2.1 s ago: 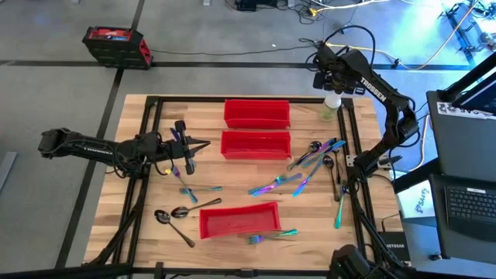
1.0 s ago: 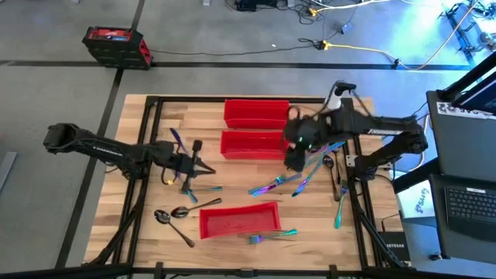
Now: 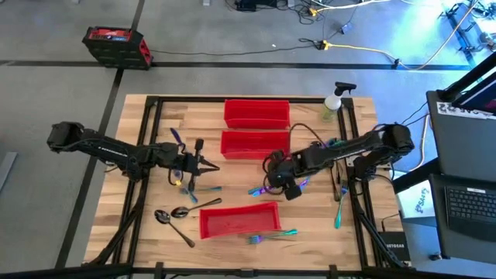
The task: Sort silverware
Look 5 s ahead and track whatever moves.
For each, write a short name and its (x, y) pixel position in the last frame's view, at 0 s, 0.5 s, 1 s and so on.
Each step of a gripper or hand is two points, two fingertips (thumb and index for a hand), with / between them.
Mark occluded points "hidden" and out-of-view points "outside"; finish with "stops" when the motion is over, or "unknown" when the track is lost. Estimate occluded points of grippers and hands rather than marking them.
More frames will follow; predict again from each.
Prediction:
iridescent fork: (267, 184) (267, 185) (266, 185) (266, 184) (266, 184) (266, 184) (266, 184) (266, 184) (260, 181) (253, 174) (251, 141)
robot's left gripper: (220, 169)/(220, 169) (220, 165)/(220, 166) (220, 164)/(220, 164) (220, 163)/(220, 163) (220, 160)/(220, 160) stops
robot's right gripper: (276, 182)/(273, 174) (270, 188)/(267, 180) (267, 187)/(265, 183) (265, 183)/(264, 179) (266, 183)/(265, 180) (267, 183)/(266, 180) (268, 183)/(267, 181) (268, 182)/(268, 181) (263, 182)/(263, 182) (257, 179)/(257, 179) (252, 139)/(252, 139)

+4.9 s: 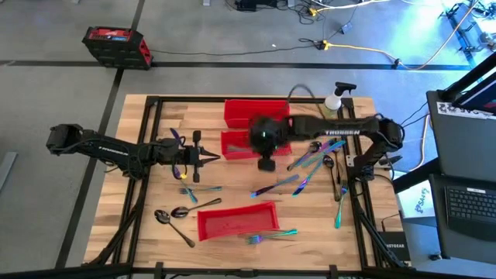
iridescent fork: (250, 150) (257, 103) (258, 109) (258, 113) hidden hidden hidden hidden hidden hidden hidden
robot's left gripper: (221, 158)/(221, 158) (221, 158)/(221, 158) (221, 158)/(221, 158) (221, 158)/(221, 158) (221, 158)/(221, 158) (221, 158)/(221, 158) (221, 158)/(221, 158) (223, 166)/(223, 166) (222, 170)/(222, 170) stops
robot's right gripper: (253, 151)/(253, 151) (260, 106)/(260, 106) (256, 111)/(256, 111) (261, 114)/(261, 114) (262, 112)/(262, 108) (275, 121)/(275, 117) (278, 161)/(278, 156) (285, 191)/(285, 187) (296, 245)/(295, 240) (286, 250)/(285, 242) (280, 242)/(279, 230)

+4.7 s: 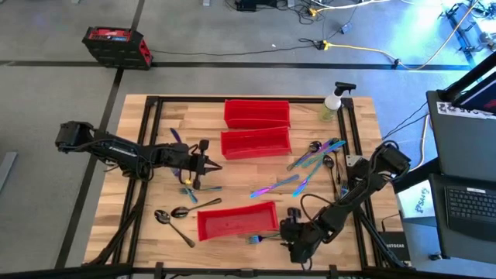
iridescent fork: (273, 236) (273, 236) (272, 234) (272, 236) (275, 240) (272, 204) (263, 178) (256, 161) (255, 158) (261, 156) (272, 129)
robot's left gripper: (222, 169)/(222, 169) (222, 170)/(222, 170) (222, 169)/(222, 169) (223, 168)/(223, 168) (224, 165)/(224, 165) (226, 150)/(226, 151) (231, 149)/(232, 157) (231, 149)/(233, 158) (230, 148)/(233, 156) (237, 141)/(240, 150) (234, 134)/(238, 146)
robot's right gripper: (281, 244)/(280, 232) (280, 239)/(280, 229) (279, 234)/(279, 231) (281, 241)/(281, 240) (288, 244)/(288, 244) (284, 205)/(284, 205) (270, 179)/(270, 179) (265, 164)/(265, 164) (265, 163)/(265, 163) (270, 163)/(270, 163) (275, 140)/(275, 140)

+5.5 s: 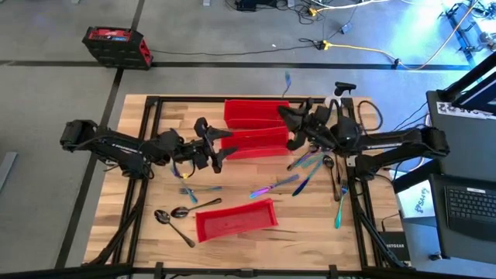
iridescent fork: (284, 95) (275, 92) (267, 90) (265, 90) (264, 90) (263, 90) (265, 91) (268, 93) (268, 95) stops
robot's left gripper: (233, 135)/(238, 148) (244, 118)/(249, 130) (245, 113)/(251, 126) (246, 106)/(252, 119) (246, 106)/(252, 119) (245, 103)/(252, 116) (248, 109)/(251, 114) (248, 109)/(249, 110) (248, 108)/(248, 108) stops
robot's right gripper: (278, 107)/(278, 107) (264, 101)/(264, 101) (257, 100)/(257, 100) (258, 100)/(258, 100) (257, 100)/(257, 100) (255, 101)/(255, 101) (255, 101)/(255, 101) (253, 101)/(253, 101) (252, 102)/(252, 102) stops

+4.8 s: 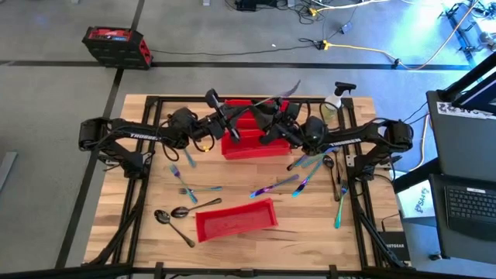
iridescent fork: (272, 98) (271, 95) (267, 96) (260, 102) (259, 109) (257, 111) (253, 112) (250, 112) (253, 112) (254, 117) (254, 119)
hand on the left: outside outside outside (195, 277)/(208, 269) (198, 276)/(213, 261) (198, 275)/(214, 259) (196, 274)/(212, 256) (198, 274)/(213, 258) (200, 277)/(217, 266) (198, 277)/(214, 271) outside
robot's left gripper: (248, 107)/(248, 107) (246, 98)/(246, 98) (247, 94)/(247, 94) (247, 106)/(247, 106) (245, 108)/(245, 108) (245, 108)/(245, 108) (243, 106)/(242, 109) (241, 107)/(239, 109) (241, 103)/(238, 104) (241, 101)/(239, 101) (237, 88)/(237, 89)
robot's right gripper: (250, 104)/(252, 99) (257, 109)/(261, 103) (282, 118)/(287, 112) (284, 130)/(287, 123) (284, 130)/(287, 123) (283, 130)/(287, 123) (283, 130)/(287, 123) (284, 132)/(287, 125) stops

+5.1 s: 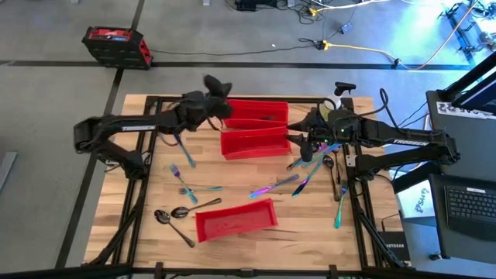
iridescent fork: (184, 183) (184, 183) (184, 183) (184, 183) (184, 183) (184, 183) (183, 184) (193, 173) (204, 160) (214, 148) (220, 139)
robot's left gripper: (231, 83)/(231, 85) (199, 113)/(201, 116) (201, 153)/(197, 161) (191, 162)/(183, 171) (187, 173)/(178, 181) (187, 173)/(178, 180) (184, 176)/(181, 178) (186, 169)/(186, 169) (197, 155)/(197, 155) (214, 137)/(214, 137) (221, 132)/(221, 132)
robot's right gripper: (284, 136)/(286, 128) (277, 137)/(278, 128) (254, 157)/(253, 149) (254, 163)/(252, 155) (254, 163)/(252, 155) (254, 163)/(252, 155) (254, 163)/(252, 155) (252, 157)/(252, 150) (250, 155)/(250, 149) (241, 149)/(242, 144) (243, 122)/(245, 120)

